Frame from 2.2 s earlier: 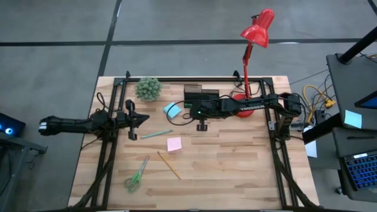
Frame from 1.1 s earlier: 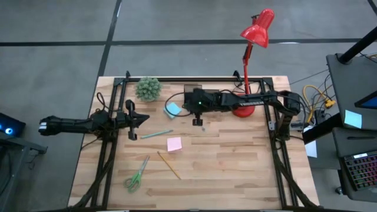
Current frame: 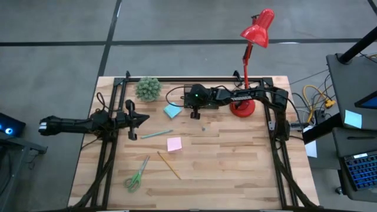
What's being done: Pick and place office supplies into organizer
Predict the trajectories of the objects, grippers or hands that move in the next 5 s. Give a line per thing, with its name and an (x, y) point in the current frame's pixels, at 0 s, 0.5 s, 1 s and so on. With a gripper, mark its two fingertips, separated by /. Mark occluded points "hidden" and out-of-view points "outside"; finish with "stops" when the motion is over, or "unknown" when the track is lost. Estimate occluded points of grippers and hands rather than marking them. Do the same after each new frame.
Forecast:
robot's right gripper: (187, 104)/(187, 104) (190, 103)/(190, 103) (194, 104)/(194, 104) (197, 104)/(197, 104) (198, 103)/(198, 103) (198, 101)/(198, 101) (200, 102)/(200, 102) stops

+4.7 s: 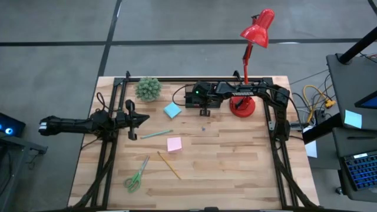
robot's right gripper: (200, 103)/(201, 102) (200, 103)/(200, 102) (198, 102)/(198, 100) (197, 108)/(197, 104) (198, 122)/(198, 118) (202, 130)/(201, 127) (205, 132)/(204, 129) stops

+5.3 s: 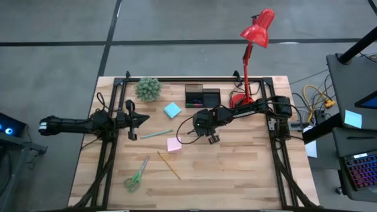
robot's right gripper: (205, 132)/(204, 129) (205, 131)/(204, 130) (205, 130)/(205, 130) (205, 130)/(205, 130) (203, 129)/(203, 129) (201, 128)/(201, 128) (198, 124)/(198, 124) (195, 118)/(195, 118) (193, 111)/(193, 111) (195, 105)/(195, 105) (198, 103)/(198, 103)

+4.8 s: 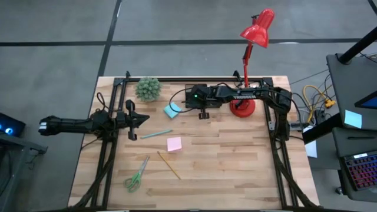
robot's right gripper: (196, 103)/(196, 103) (198, 102)/(198, 102) (200, 102)/(200, 102) (200, 102)/(200, 102) (200, 102)/(200, 102) (200, 102)/(200, 102) (200, 103)/(200, 102) (200, 103)/(200, 102) (199, 104)/(199, 103) (196, 108)/(196, 107) (191, 115)/(191, 113)

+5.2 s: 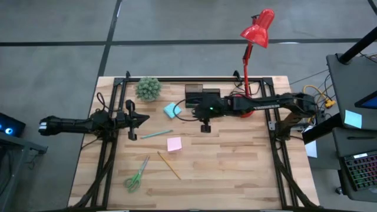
robot's right gripper: (193, 116)/(193, 115) (198, 115)/(198, 114) (197, 119)/(198, 116) (197, 132)/(196, 126) (198, 139)/(197, 130) (199, 134)/(199, 127) (219, 119)/(219, 118) (229, 117)/(229, 117) (235, 116)/(235, 116) (238, 116)/(238, 116) (238, 115)/(238, 115)

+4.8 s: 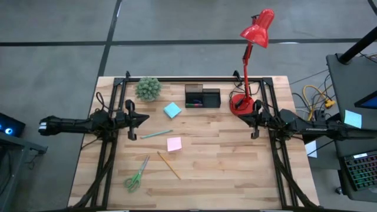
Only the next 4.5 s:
robot's left gripper: (149, 117)/(149, 117) (149, 113)/(149, 118) (159, 117)/(158, 124) (173, 128)/(172, 134) (179, 141)/(178, 147) (178, 151)/(179, 157) (177, 150)/(178, 155) (176, 148)/(177, 153) (176, 147)/(177, 152) (177, 148)/(177, 150)

